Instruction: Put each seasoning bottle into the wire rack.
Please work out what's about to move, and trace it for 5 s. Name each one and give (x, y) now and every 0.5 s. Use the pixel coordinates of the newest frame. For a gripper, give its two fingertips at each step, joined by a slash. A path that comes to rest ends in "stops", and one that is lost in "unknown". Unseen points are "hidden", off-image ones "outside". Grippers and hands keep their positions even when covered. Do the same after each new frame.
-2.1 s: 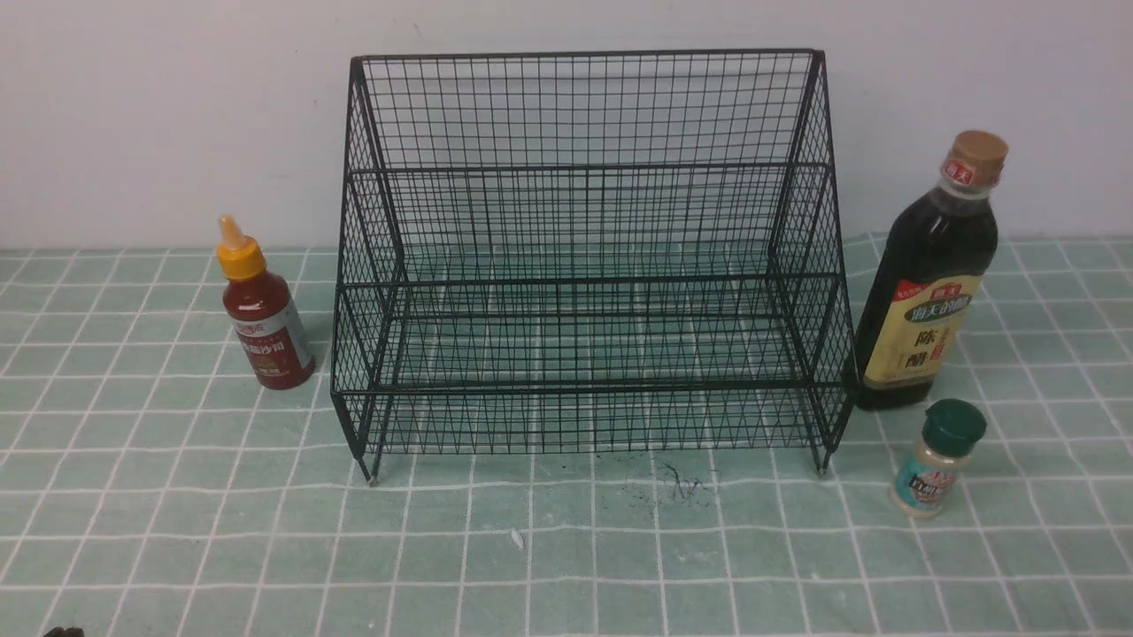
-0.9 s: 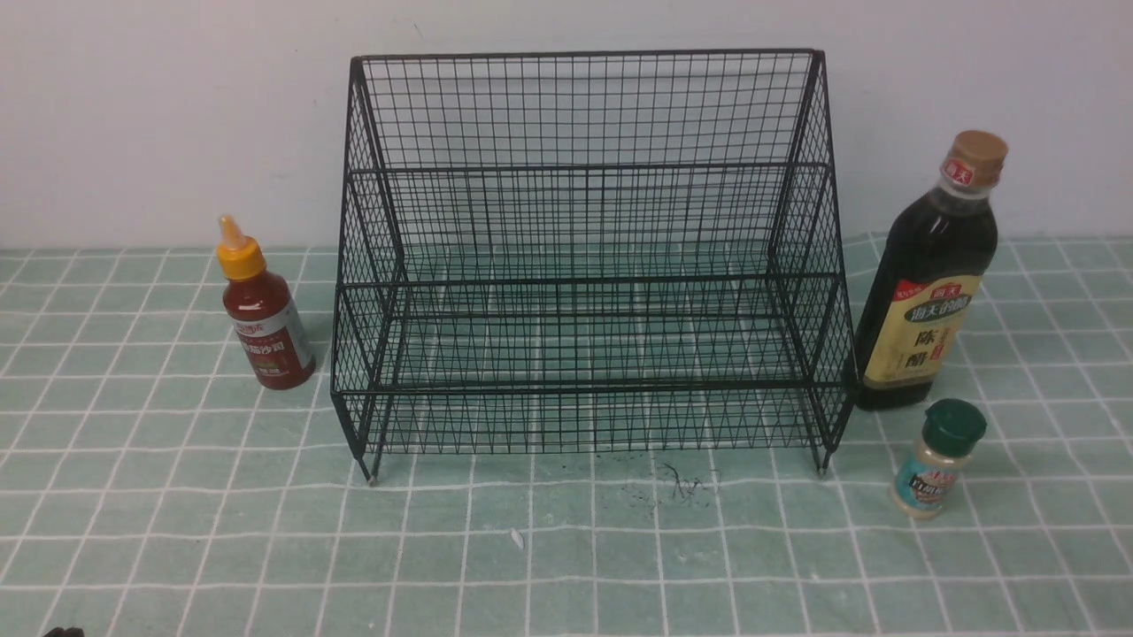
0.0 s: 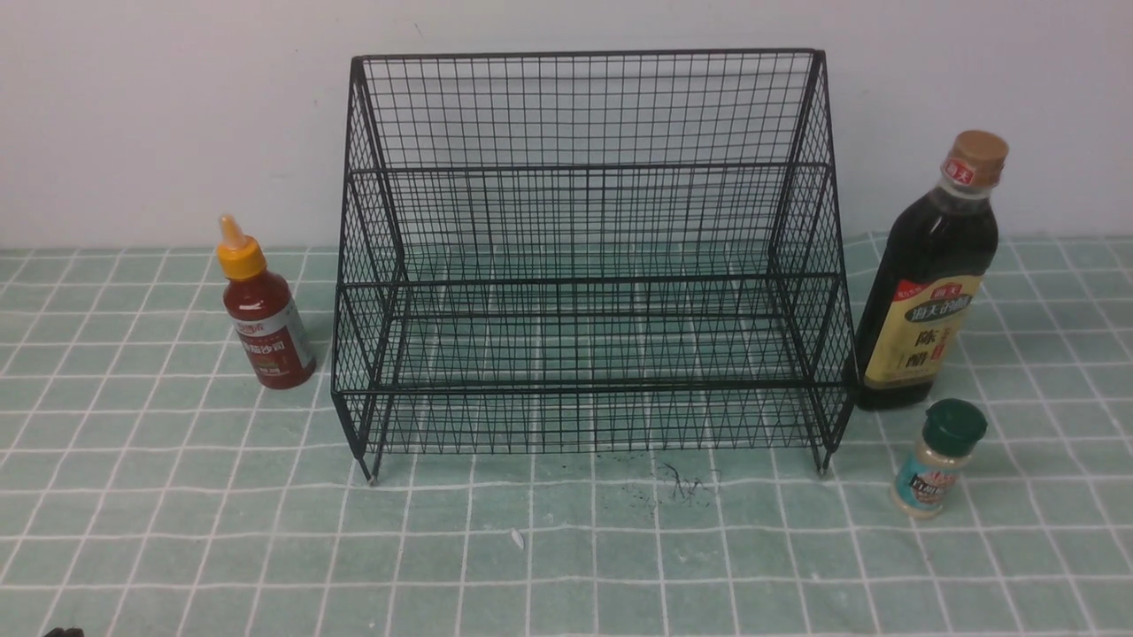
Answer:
small spice jar with green cap: (937, 458) (937, 458) (938, 452) (917, 416) (794, 365) (738, 366) (734, 378) stops
tall dark vinegar bottle: (929, 278) (929, 278) (929, 278) (929, 278) (929, 278) (929, 278) (929, 278) (930, 278) (931, 278) (979, 183) (938, 105)
robot's right gripper: outside (974, 373)/(1059, 367) (924, 435)/(979, 432) (892, 343)/(944, 330) (732, 280)/(777, 265) (709, 352)/(751, 333) (710, 340)/(783, 311) (996, 114)/(1104, 97) (926, 177)/(1010, 170) (1011, 116)/(1071, 107) outside

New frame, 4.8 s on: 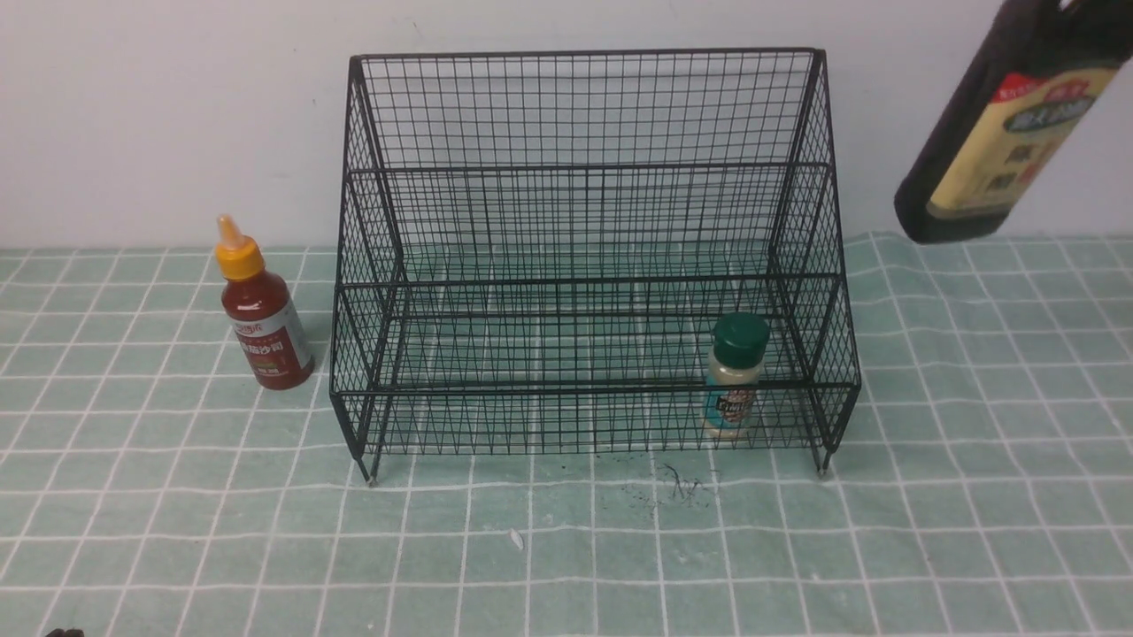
tall dark vinegar bottle: (1027, 88) (805, 131) (781, 53) (785, 175) (777, 232) (768, 232) stops
robot's right gripper: outside outside outside (779, 44)/(833, 41) (766, 128)/(819, 124) (757, 121)/(831, 119) outside outside outside outside outside

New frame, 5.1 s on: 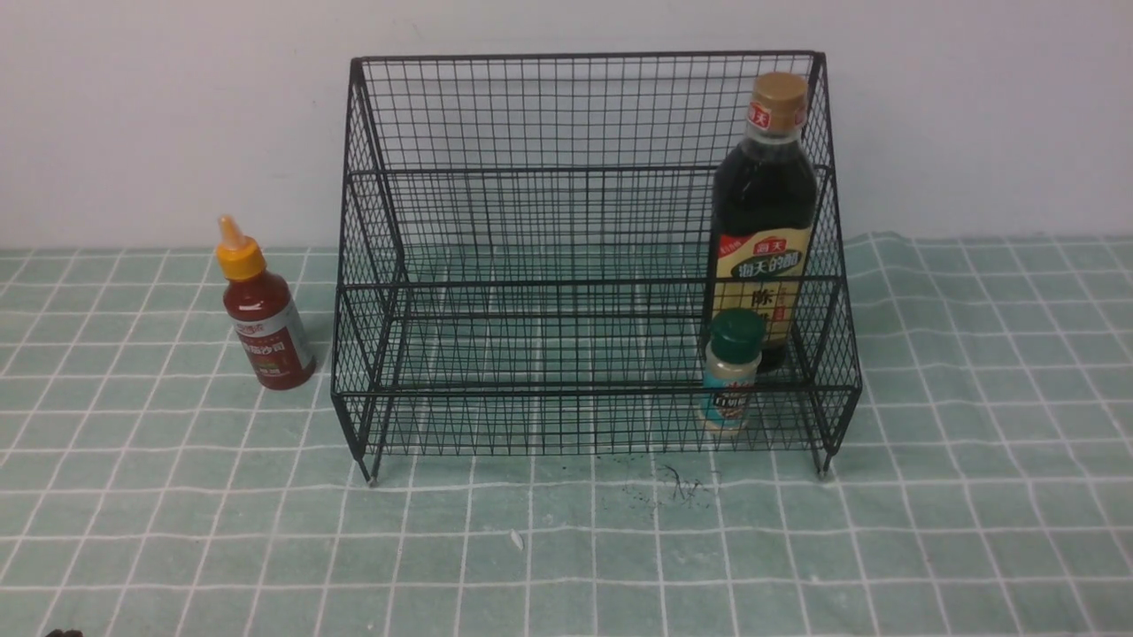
red sauce bottle with yellow cap: (264, 313) (264, 313) (264, 313) (264, 313) (264, 313) (263, 314) (261, 314) (259, 315) (239, 242) (207, 120) (395, 308)
robot's left gripper: outside outside outside outside (85, 434)/(85, 434) (154, 282)/(154, 282) (192, 230)/(238, 228) (211, 267)/(278, 267) (169, 255)/(209, 260) (168, 29)/(220, 36) (378, 227)/(420, 239)

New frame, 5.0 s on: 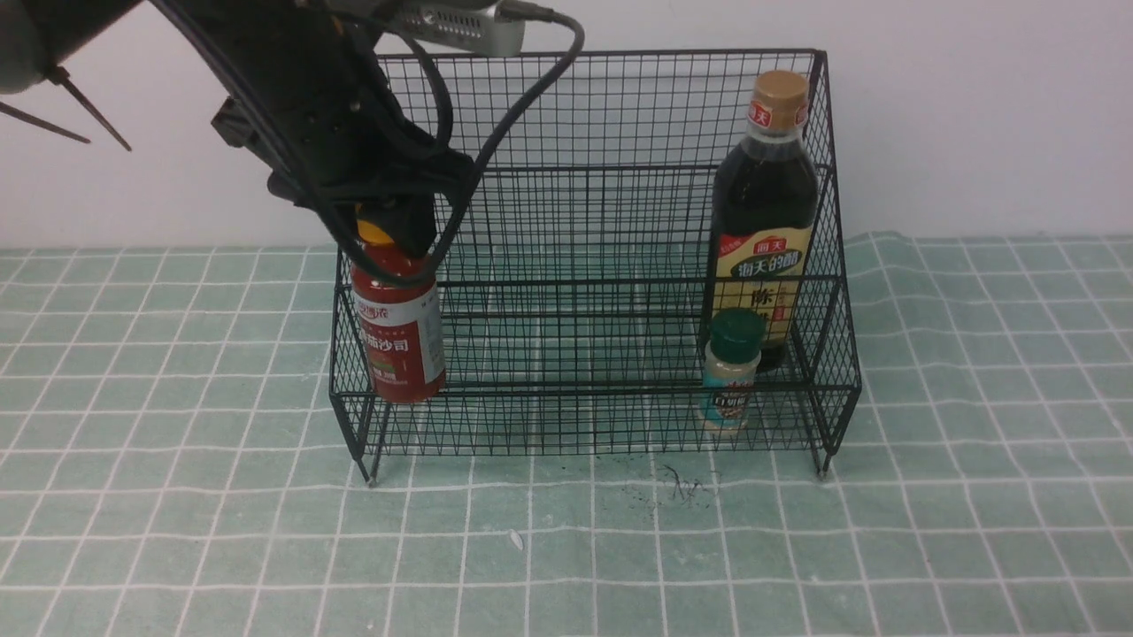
red sauce bottle with yellow cap: (395, 308) (407, 297) (413, 300) (405, 338) (427, 364) stops
robot's left gripper: (378, 227)/(420, 239) (403, 213)/(444, 224) (405, 205)/(446, 215) (387, 280)/(428, 291) (410, 320)/(449, 331) (396, 214)/(455, 227) (203, 236)/(203, 236) (105, 344)/(105, 344) outside outside outside

